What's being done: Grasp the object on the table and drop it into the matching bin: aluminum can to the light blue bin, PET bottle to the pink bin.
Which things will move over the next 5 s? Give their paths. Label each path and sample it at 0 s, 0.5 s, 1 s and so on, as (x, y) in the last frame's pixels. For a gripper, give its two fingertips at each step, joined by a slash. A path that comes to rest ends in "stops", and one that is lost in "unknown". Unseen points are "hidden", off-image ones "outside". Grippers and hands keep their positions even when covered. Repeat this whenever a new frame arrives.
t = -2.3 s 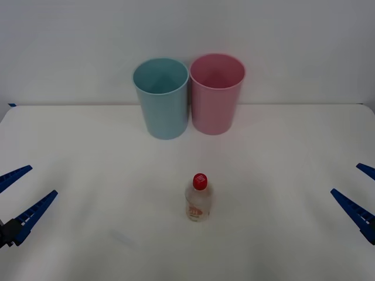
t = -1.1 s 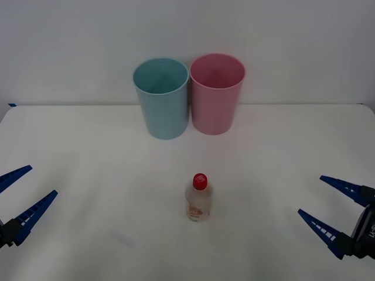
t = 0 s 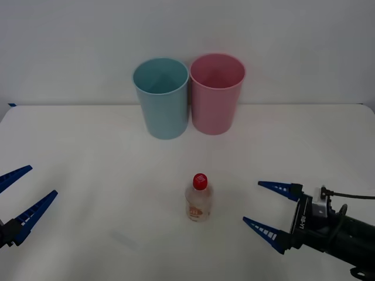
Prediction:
PET bottle with red cap: (199, 199) (199, 199) (199, 199) (199, 199) (199, 199) (199, 198) (202, 191) (208, 173) (221, 129) (232, 86) (234, 56)
robot's right gripper: (245, 218)/(258, 186) (223, 216)/(238, 185) (209, 217)/(225, 186) (195, 217)/(212, 186) (182, 215)/(201, 185) (186, 207)/(196, 192) (190, 199)/(194, 192) (194, 182)/(199, 176) (201, 146)/(207, 141) (214, 91)/(221, 87) (224, 57)/(231, 53)

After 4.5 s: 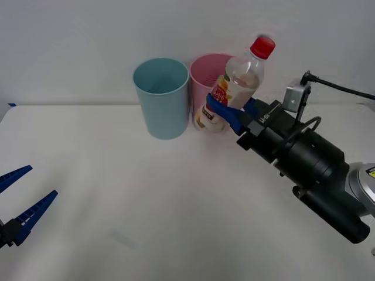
PET bottle with red cap: (232, 88) (234, 58) (232, 36) (223, 29) (223, 30) (220, 59) (217, 89) (216, 93) stops
robot's right gripper: (214, 95)/(220, 91) (224, 59)/(231, 55) (218, 36)/(226, 32) (211, 32)/(219, 28) (213, 35)/(220, 31) (203, 39)/(229, 27) (200, 46)/(230, 31) (211, 73)/(242, 53) (229, 111)/(258, 86) (248, 144)/(276, 114) (266, 175)/(291, 145)

